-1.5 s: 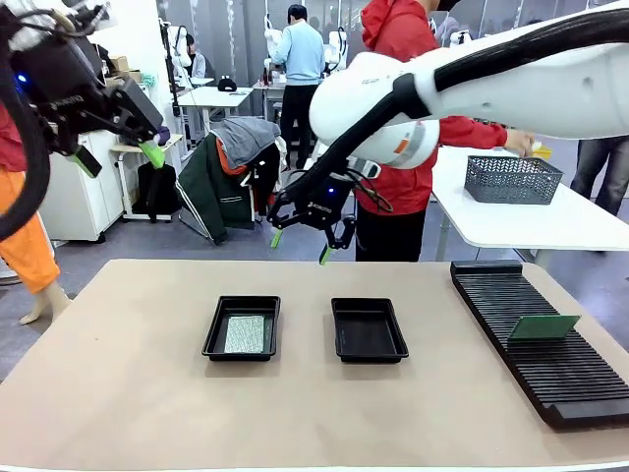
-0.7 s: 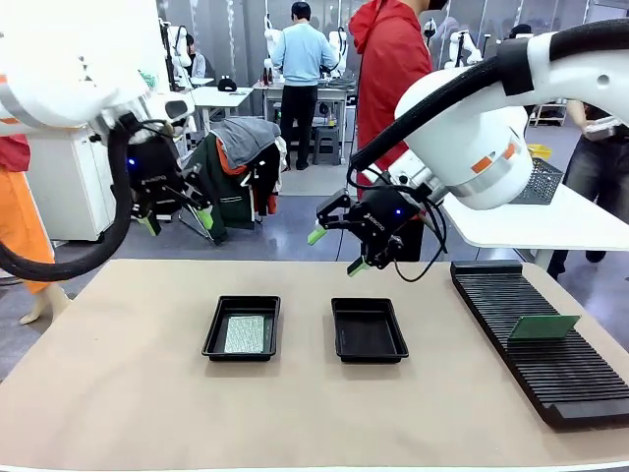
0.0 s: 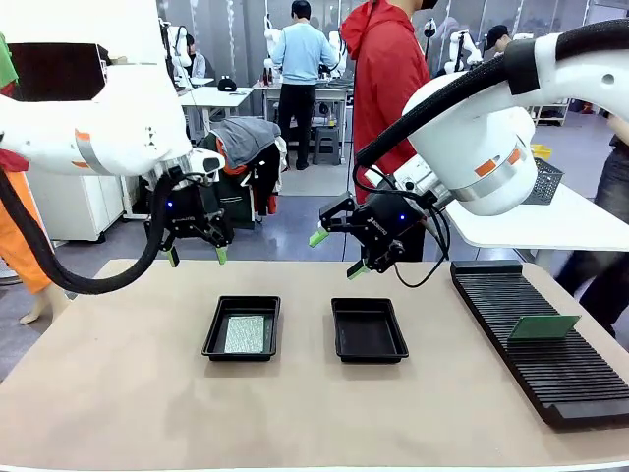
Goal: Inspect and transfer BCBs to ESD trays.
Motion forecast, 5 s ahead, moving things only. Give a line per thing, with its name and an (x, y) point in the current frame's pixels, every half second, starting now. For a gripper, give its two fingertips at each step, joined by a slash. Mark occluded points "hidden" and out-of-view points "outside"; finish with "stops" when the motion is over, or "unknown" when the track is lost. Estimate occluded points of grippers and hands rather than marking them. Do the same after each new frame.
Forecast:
robot's left gripper: (221, 261)/(178, 263) (233, 285)/(191, 286) (237, 312)/(196, 313) (240, 319)/(199, 321) (238, 324)/(198, 326) (238, 324)/(198, 326) (234, 326)/(200, 328) (226, 326)/(201, 326) (221, 325)/(206, 325) (216, 326)/(212, 326) (215, 327)/(214, 327)

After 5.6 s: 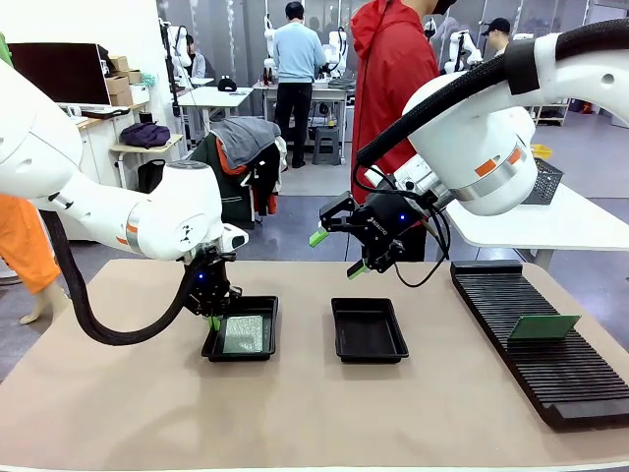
black ESD tray: (241, 328) (235, 326) (229, 324) (212, 324) (179, 325) (137, 328) (102, 330) stops
green circuit board: (244, 334) (238, 332) (232, 330) (217, 331) (188, 334) (146, 336) (112, 337) stops
robot's left gripper: (215, 327)/(214, 327) (215, 323)/(214, 323) (206, 317)/(205, 317) (193, 318)/(192, 318) (159, 317)/(159, 317) (103, 323)/(102, 323) (76, 326)/(75, 326) (77, 330)/(76, 331) (78, 330)/(77, 331) (82, 327)/(70, 332) (72, 312)/(38, 324)

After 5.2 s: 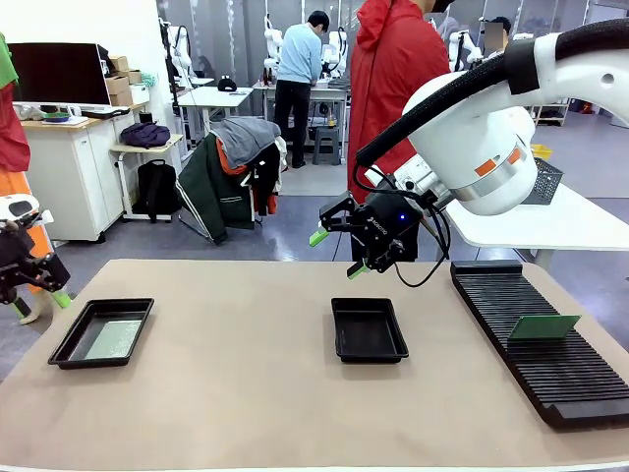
robot's left gripper: (68, 303)/(25, 313) (56, 290)/(6, 297) (53, 287)/(2, 292) stops
robot's right gripper: (347, 274)/(312, 243) (347, 273)/(312, 243) (347, 274)/(312, 243) (347, 274)/(312, 243) (347, 274)/(312, 243) (347, 274)/(312, 243) (394, 267)/(357, 241) (516, 256)/(485, 249) (604, 258)/(601, 279) outside outside

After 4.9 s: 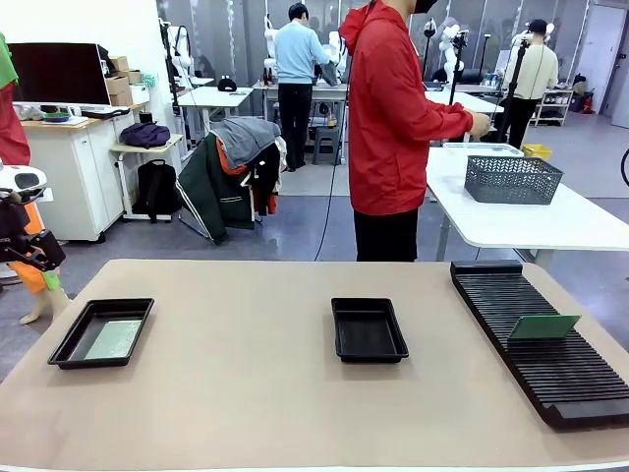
robot's right gripper: outside outside outside outside (621, 259)/outside (587, 271)/(611, 310) (558, 287)/(579, 324) (537, 302)/(556, 337) (533, 307)/(552, 341) (540, 307)/(559, 341) (540, 310)/(556, 339)

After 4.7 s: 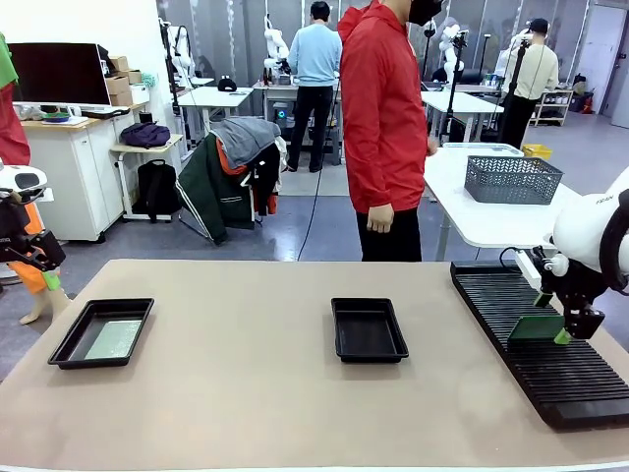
green circuit board: (544, 327) (544, 327) (544, 327) (544, 327) (544, 327) (544, 326) (550, 314) (577, 270) (605, 226) (625, 191) (613, 192)
robot's right gripper: (540, 308)/(558, 340) (541, 311)/(555, 338) (543, 315)/(554, 336) (544, 318)/(552, 333) (546, 322)/(549, 329) (547, 325)/(548, 327) (552, 318)/(553, 319) (592, 259)/(592, 260) outside outside outside

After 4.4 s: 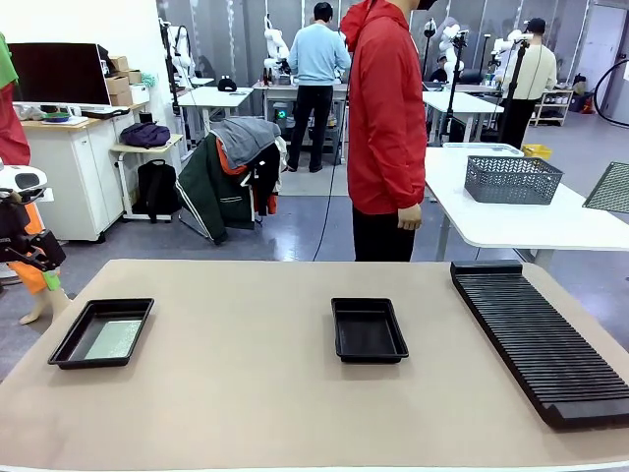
green circuit board: (627, 191) (615, 191) (603, 192) (579, 196) (510, 210) (453, 225) (406, 242) (381, 268) (368, 291) (368, 299) (368, 311)
robot's right gripper: outside outside outside (584, 194)/(584, 194) (512, 212)/(512, 212) (448, 225)/(447, 224) (406, 241)/(405, 240) (380, 269)/(379, 268) (370, 293)/(369, 292) (369, 298)/(368, 297) (370, 311)/(370, 310)

